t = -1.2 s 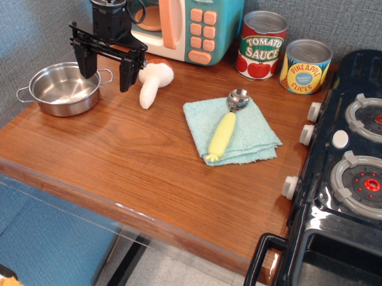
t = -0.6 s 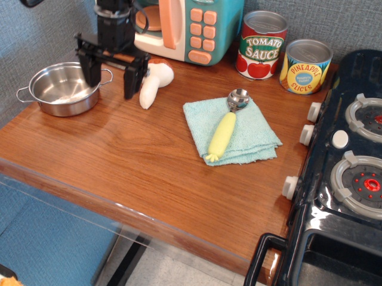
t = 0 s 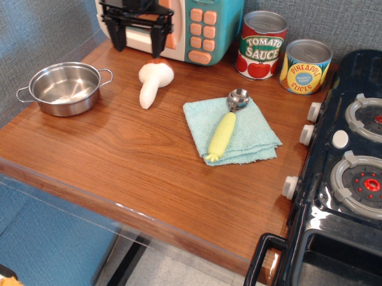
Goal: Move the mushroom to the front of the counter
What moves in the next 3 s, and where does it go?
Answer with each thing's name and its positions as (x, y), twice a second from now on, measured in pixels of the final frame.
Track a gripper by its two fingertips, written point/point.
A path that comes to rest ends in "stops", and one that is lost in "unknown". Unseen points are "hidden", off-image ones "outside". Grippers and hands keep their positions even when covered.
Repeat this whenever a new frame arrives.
white plush mushroom: (155, 80) (154, 81) (152, 83) (150, 84) (144, 106) (137, 133) (130, 160)
black robot gripper: (120, 49)/(156, 57) (141, 53)/(176, 60) (139, 68)/(170, 75) (137, 82)/(163, 90) (131, 104)/(158, 115) (124, 128)/(153, 144) (117, 152)/(148, 172)

